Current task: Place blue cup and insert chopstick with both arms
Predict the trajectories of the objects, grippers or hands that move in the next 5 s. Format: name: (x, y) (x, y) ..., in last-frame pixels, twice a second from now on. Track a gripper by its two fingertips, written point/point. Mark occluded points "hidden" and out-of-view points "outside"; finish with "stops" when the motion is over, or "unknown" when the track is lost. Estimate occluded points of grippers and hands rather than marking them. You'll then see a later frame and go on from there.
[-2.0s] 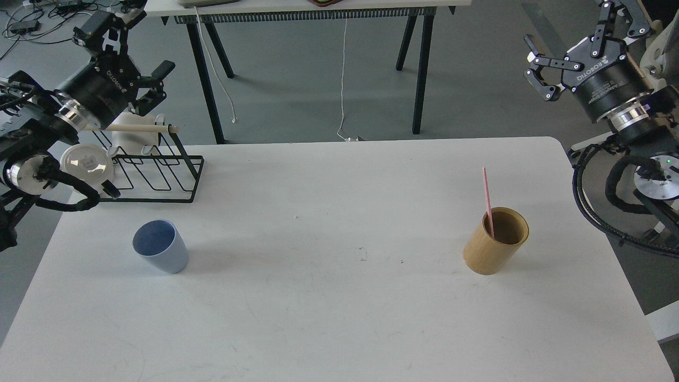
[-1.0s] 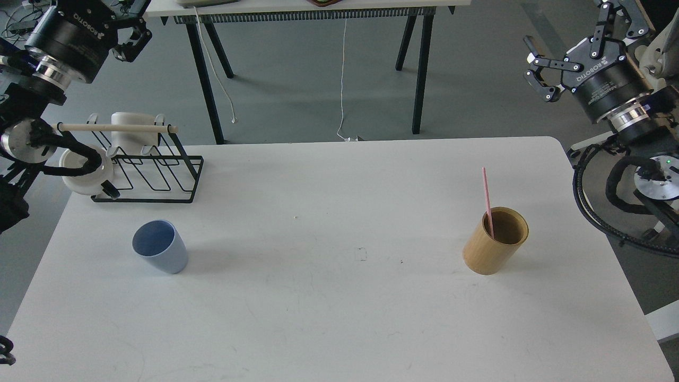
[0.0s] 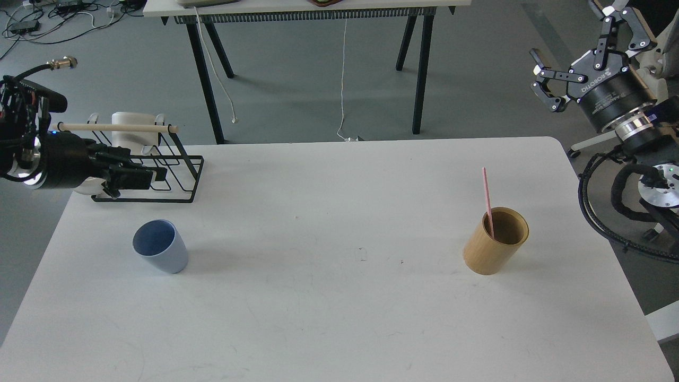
blue cup: (160, 246) (160, 246) (160, 246) (163, 247) (174, 245) (238, 231) (302, 216) (314, 230) (317, 240) stops
robot's left gripper: (163, 165)/(128, 148) (156, 222)/(122, 208) (155, 238)/(124, 227) (151, 229)/(144, 226) (145, 231)/(145, 231) (176, 182)/(176, 182) (294, 183)/(294, 183) (307, 213)/(307, 213) (311, 220)/(310, 218) (313, 222)/(310, 217) (314, 223)/(302, 205)
robot's right gripper: outside/(537, 45) outside/(540, 44) outside/(542, 44) (595, 3)/(542, 49) (597, 2)/(543, 49) outside/(589, 31) outside/(666, 28) outside/(677, 37) stops

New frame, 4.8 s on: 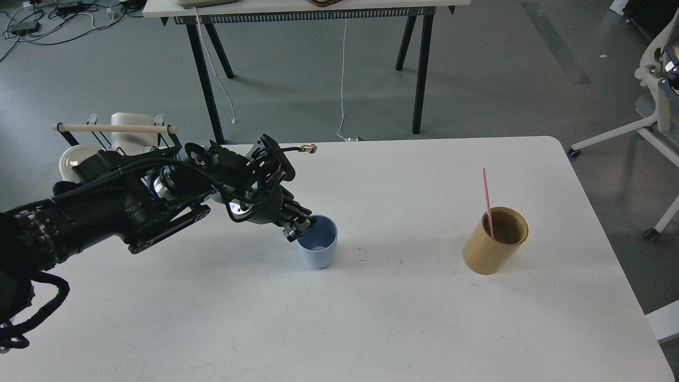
pink chopstick: (489, 214) (489, 214) (489, 214) (489, 214) (489, 214) (489, 214) (489, 211) (497, 175) (451, 148) (350, 148) (326, 165)
robot's left gripper: (314, 224)/(306, 211) (330, 189)/(308, 171) (287, 55)/(278, 81) outside/(221, 11) outside/(215, 21) outside/(217, 25) outside/(215, 30) outside/(225, 33) outside/(221, 36) (180, 10)/(202, 56) (174, 21)/(196, 65)
robot's right gripper: outside/(675, 40) outside/(648, 53) (599, 22)/(578, 70) (529, 97)/(556, 101) (483, 175)/(511, 166) (454, 178)/(470, 173) (476, 172)/(476, 172) (491, 150)/(491, 150) (477, 62)/(477, 62) (332, 99)/(332, 99) (295, 131)/(295, 131)

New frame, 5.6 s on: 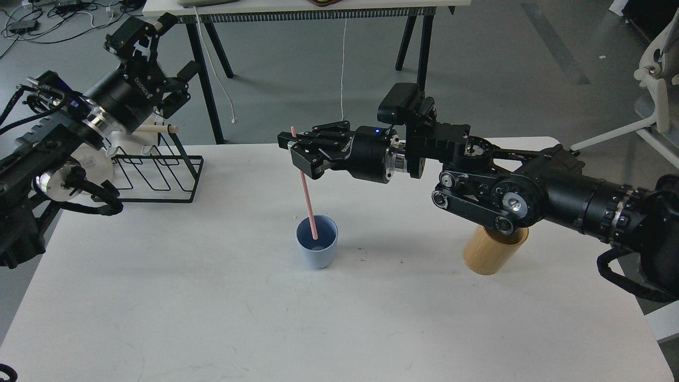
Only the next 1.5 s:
pink chopstick: (304, 183) (300, 211) stops
robot's right gripper: (277, 141)/(281, 138) (281, 158)/(287, 152) (291, 102)/(319, 84) outside/(445, 9)

